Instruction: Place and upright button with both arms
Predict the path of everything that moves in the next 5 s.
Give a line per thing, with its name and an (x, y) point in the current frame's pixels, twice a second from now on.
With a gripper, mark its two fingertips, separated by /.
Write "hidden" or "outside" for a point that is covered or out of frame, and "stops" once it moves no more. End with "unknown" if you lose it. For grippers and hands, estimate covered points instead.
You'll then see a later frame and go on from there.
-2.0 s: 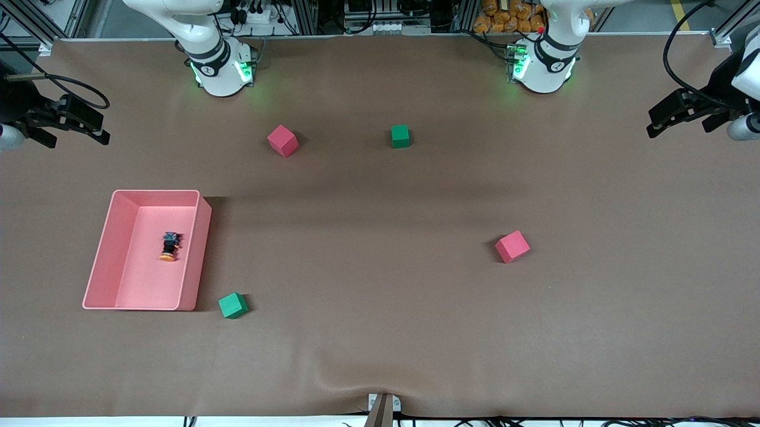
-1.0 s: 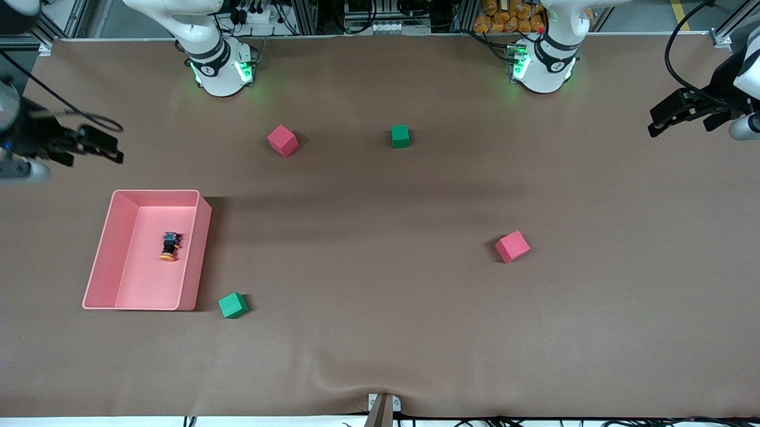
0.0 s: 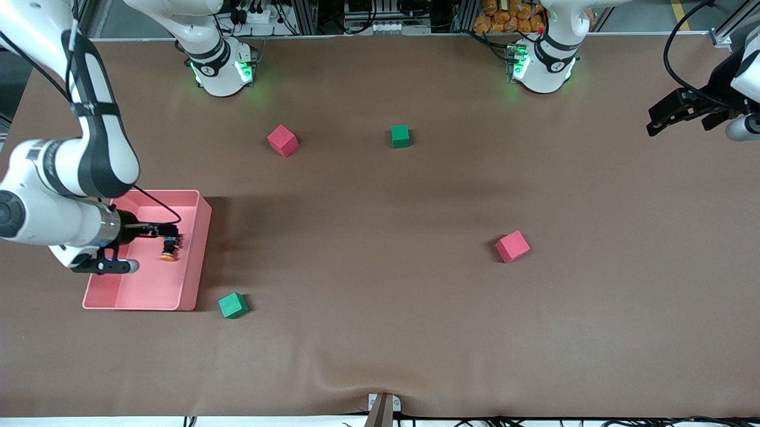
black push button with orange cap: (170, 246) (170, 246) (170, 246) (170, 246) (168, 246) (164, 246) (149, 239) (183, 222) (267, 214) (358, 212) (403, 212)
robot's left gripper: (651, 132)/(702, 126) (650, 132)/(701, 126) (647, 133)/(697, 127) (641, 140)/(690, 134) (637, 144)/(686, 138) (632, 146)/(681, 141) (631, 146)/(679, 141) (622, 148)/(670, 144) (591, 168)/(636, 167) (567, 176)/(610, 178) (546, 187)/(586, 189)
robot's right gripper: (141, 232)/(174, 232) (135, 246)/(167, 244) (147, 250)/(177, 249) (152, 249)/(181, 248) (159, 249)/(179, 248) (160, 251)/(172, 250) (146, 244)/(159, 243) (170, 225)/(185, 224) (266, 218)/(281, 218) (356, 217)/(370, 217) (401, 214)/(414, 214)

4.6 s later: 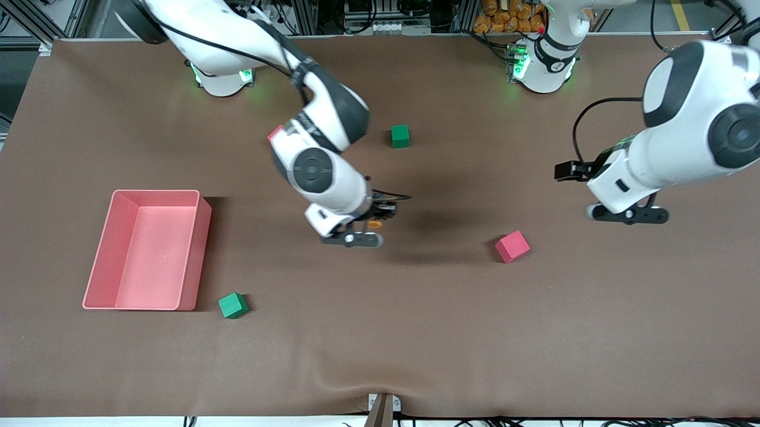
black push button with orange cap: (376, 211) (411, 212) (412, 213) (412, 213) (412, 213) (412, 213) (412, 213) hidden hidden hidden hidden
robot's left gripper: (560, 178)/(602, 179) (543, 189)/(582, 192) (527, 193)/(566, 196) (512, 194)/(548, 198) (485, 194)/(520, 198) (450, 201)/(484, 202) (412, 209)/(445, 208) (403, 208)/(434, 207) (401, 207)/(430, 206) (399, 206)/(425, 205) (401, 206)/(420, 205)
robot's right gripper: (369, 215)/(384, 216) (404, 214)/(417, 214) (409, 215)/(422, 215) (404, 219)/(423, 218) (382, 223)/(415, 223) (330, 225)/(365, 227) (240, 225)/(279, 226) (168, 206)/(212, 205) (119, 168)/(166, 173) (104, 152)/(148, 157) (85, 150)/(130, 153)

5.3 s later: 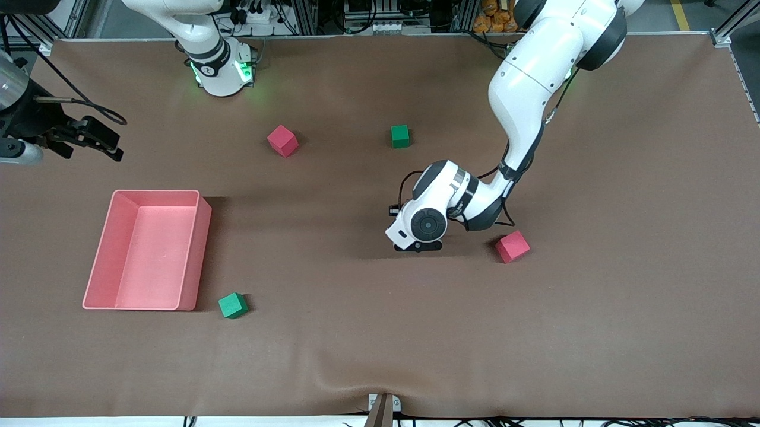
black push button with orange cap: hidden hidden hidden (361, 228) (351, 222) (346, 219) (348, 218) stops
robot's left gripper: (404, 207)/(417, 207) (397, 214)/(411, 214) (369, 224)/(383, 223) (355, 229)/(369, 228) (340, 227)/(354, 225) (342, 228)/(356, 226) (344, 225)/(357, 223) (347, 227)/(360, 225) (349, 227)/(362, 225) (334, 219)/(363, 215) (308, 178)/(340, 169)

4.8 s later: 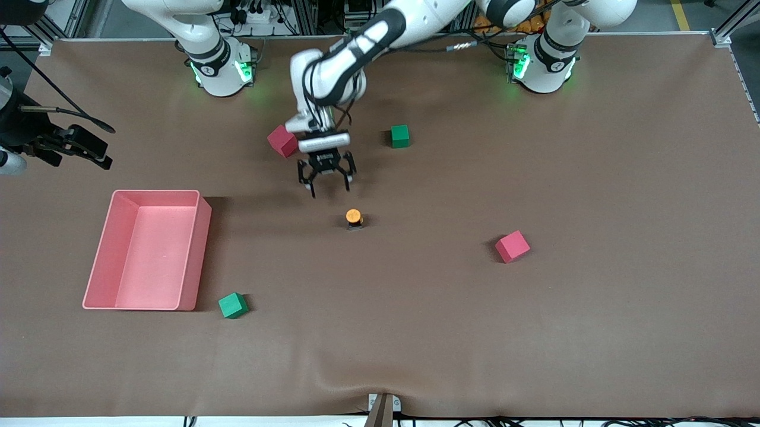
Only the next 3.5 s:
robot's left gripper: (314, 196)/(346, 189) (312, 158)/(347, 147) (375, 166)/(415, 148) (475, 162)/(521, 145) (563, 165)/(611, 154) (597, 155)/(646, 150) (617, 151)/(667, 147) (634, 148)/(684, 146)

